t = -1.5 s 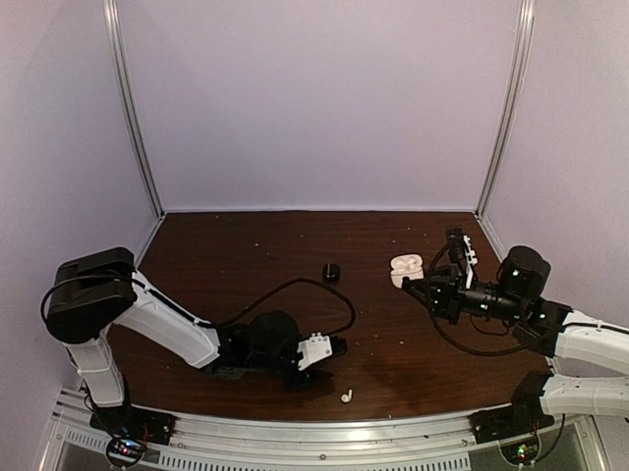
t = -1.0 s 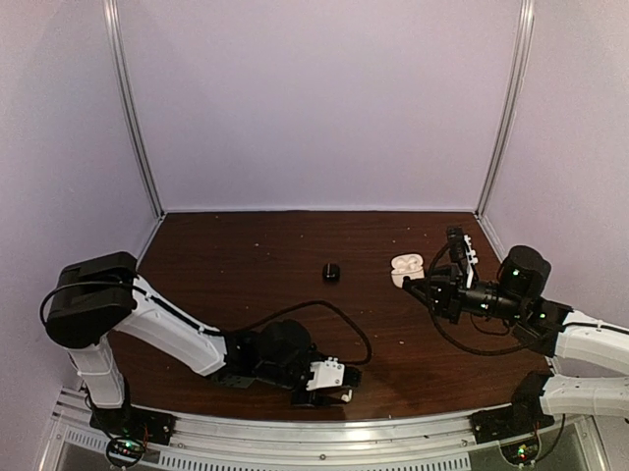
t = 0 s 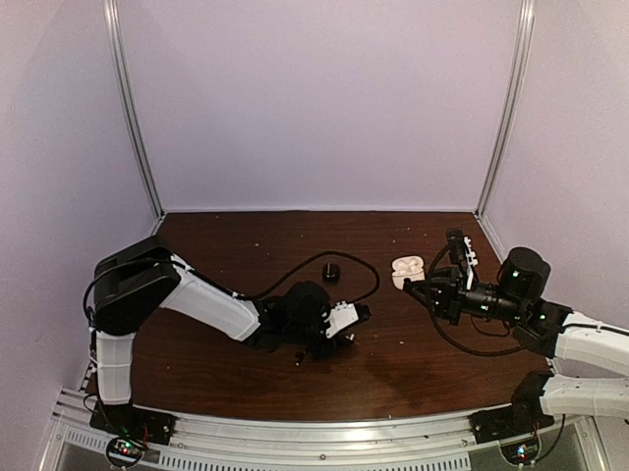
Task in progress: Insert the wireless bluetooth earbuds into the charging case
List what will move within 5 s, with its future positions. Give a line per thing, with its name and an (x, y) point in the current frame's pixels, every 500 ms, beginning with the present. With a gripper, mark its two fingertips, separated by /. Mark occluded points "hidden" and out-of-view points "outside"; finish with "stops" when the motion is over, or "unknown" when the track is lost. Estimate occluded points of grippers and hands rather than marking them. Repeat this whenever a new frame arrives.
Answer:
white earbud: (349, 338) (348, 336) (347, 334) (348, 334) (349, 333) (335, 325) (311, 321) (277, 315) (269, 315) (281, 317) (281, 321)
left gripper: (353, 342)/(351, 336) (351, 341)/(349, 333) (349, 339)/(347, 330) (349, 339)/(347, 330) (350, 337)/(348, 329) (336, 329)/(334, 322) (311, 325)/(309, 318) (275, 321)/(277, 314) (272, 319)/(274, 312) (287, 320)/(289, 313) (297, 304)/(299, 297)

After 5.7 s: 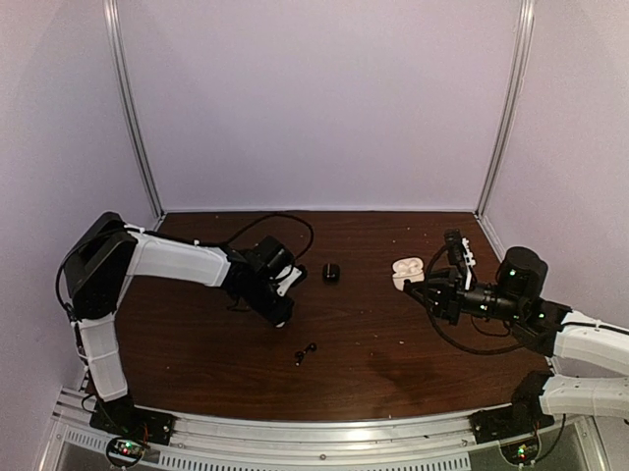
left gripper: (277, 326)/(288, 320) (273, 324)/(281, 319) (269, 325)/(276, 317) (273, 325)/(280, 318) (276, 325)/(284, 318) (279, 325)/(287, 320) (281, 330)/(290, 326) (285, 334)/(294, 329) (286, 326)/(296, 322) (286, 334)/(297, 330) (287, 328)/(297, 324)

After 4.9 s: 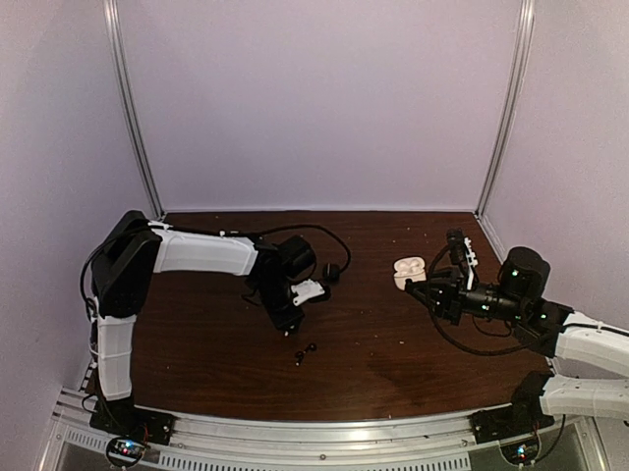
white earbud: (289, 330) (294, 286) (312, 244) (338, 255) (343, 256) (346, 257) (349, 258) (351, 259) (353, 258) (354, 258) (353, 263)
white charging case: (410, 274) (407, 270) (385, 274) (364, 267) (362, 264) (361, 265) (360, 266) (361, 265) (362, 264) (364, 264) (363, 269)
left gripper: (286, 334)/(297, 330) (293, 288)/(301, 281) (316, 248)/(315, 239) (343, 259)/(341, 246) (349, 260)/(345, 247) (351, 262)/(347, 249) (353, 263)/(349, 251) (355, 263)/(350, 251) (357, 261)/(351, 250) (358, 260)/(352, 250) (358, 266)/(353, 254)
right gripper: (405, 288)/(409, 280) (401, 286)/(406, 277) (381, 289)/(393, 276) (359, 284)/(375, 268) (356, 282)/(374, 265) (355, 282)/(373, 266) (354, 282)/(372, 267) (355, 282)/(372, 266) (357, 281)/(374, 266) (359, 281)/(376, 266) (358, 286)/(375, 271)

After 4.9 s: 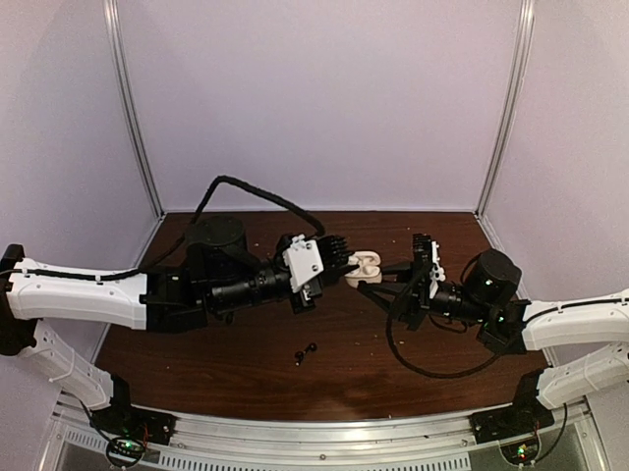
white earbud: (354, 263) (351, 265) (353, 269) (353, 270) (355, 270) (351, 278) (347, 284) hidden hidden hidden hidden
white charging case: (363, 269) (364, 268) (361, 272) (360, 271) (363, 269) (359, 274) (353, 283) (350, 291) (348, 293) (346, 290) (344, 288)
left gripper: (359, 266)/(354, 254) (355, 267)/(351, 256) (352, 277)/(350, 265) (352, 285)/(349, 272) (339, 304)/(328, 260) (338, 324)/(327, 261) (345, 334)/(337, 273) (348, 339)/(340, 279) (348, 337)/(342, 281) (346, 329)/(344, 277) (337, 312)/(337, 269)
right gripper: (358, 287)/(374, 271) (358, 286)/(376, 270) (355, 289)/(372, 273) (354, 288)/(371, 273) (357, 286)/(375, 270) (355, 292)/(372, 274) (350, 300)/(366, 281) (347, 305)/(364, 285) (346, 306)/(362, 287) (345, 303)/(361, 285) (350, 293)/(366, 275)

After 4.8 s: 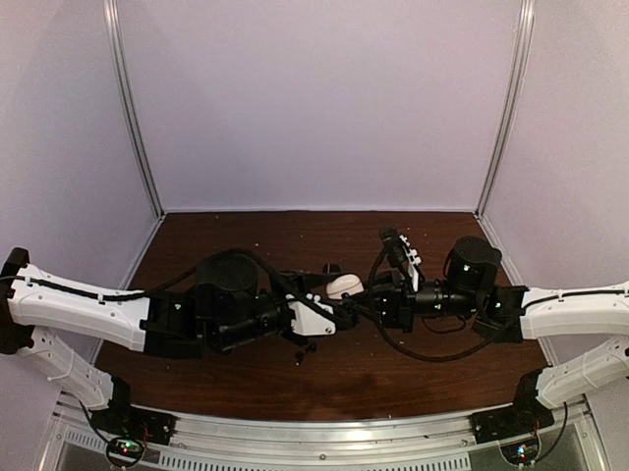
white charging case: (345, 288) (341, 288) (337, 287) (318, 277) (316, 282) (316, 283) (316, 283) (316, 283) hidden (316, 283) hidden
black charging case: (331, 273) (331, 273) (331, 273) (333, 266) (333, 266) (333, 266) (342, 269) (352, 271) (351, 286) (368, 270) (381, 271)
left gripper: (344, 323)/(345, 275) (321, 288)/(318, 258) (297, 253)/(292, 240) (288, 244)/(285, 238) (313, 255)/(315, 248) (330, 271)/(338, 259) (341, 278)/(350, 263) (351, 281)/(360, 267) (351, 294)/(359, 281) (373, 278)/(375, 263) (383, 279)/(385, 263)
right gripper: (344, 300)/(360, 284) (363, 278)/(379, 257) (381, 255)/(399, 231) (389, 246)/(411, 229) (384, 255)/(406, 245) (387, 257)/(409, 248) (390, 258)/(412, 250) (392, 257)/(414, 249) (397, 256)/(415, 252) (397, 265)/(413, 261) (391, 274)/(402, 268)

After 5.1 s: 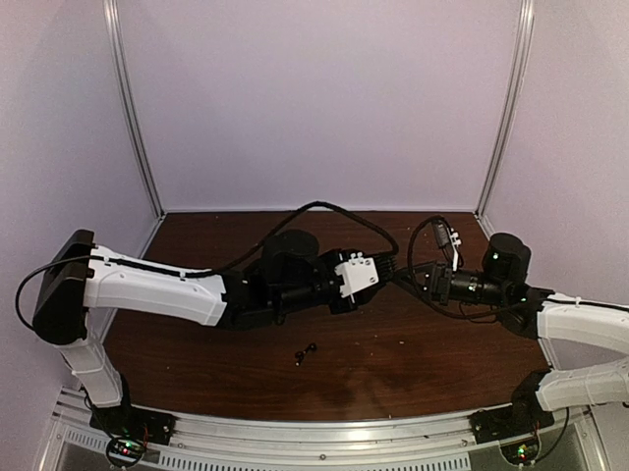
black charging case: (384, 274) (389, 277) (387, 276) (384, 274) (374, 274) (357, 287) stops
left gripper: (385, 282)/(387, 265) (388, 285)/(390, 267) (387, 285)/(388, 266) (380, 290)/(371, 254) (355, 293)/(337, 241) (349, 297)/(345, 268) (351, 300)/(350, 280) (352, 298)/(351, 281) stops
right gripper: (388, 277)/(398, 270) (385, 282)/(392, 270) (380, 281)/(389, 269) (377, 281)/(387, 268) (367, 281)/(380, 268) (351, 298)/(366, 282) (350, 302)/(364, 285) stops

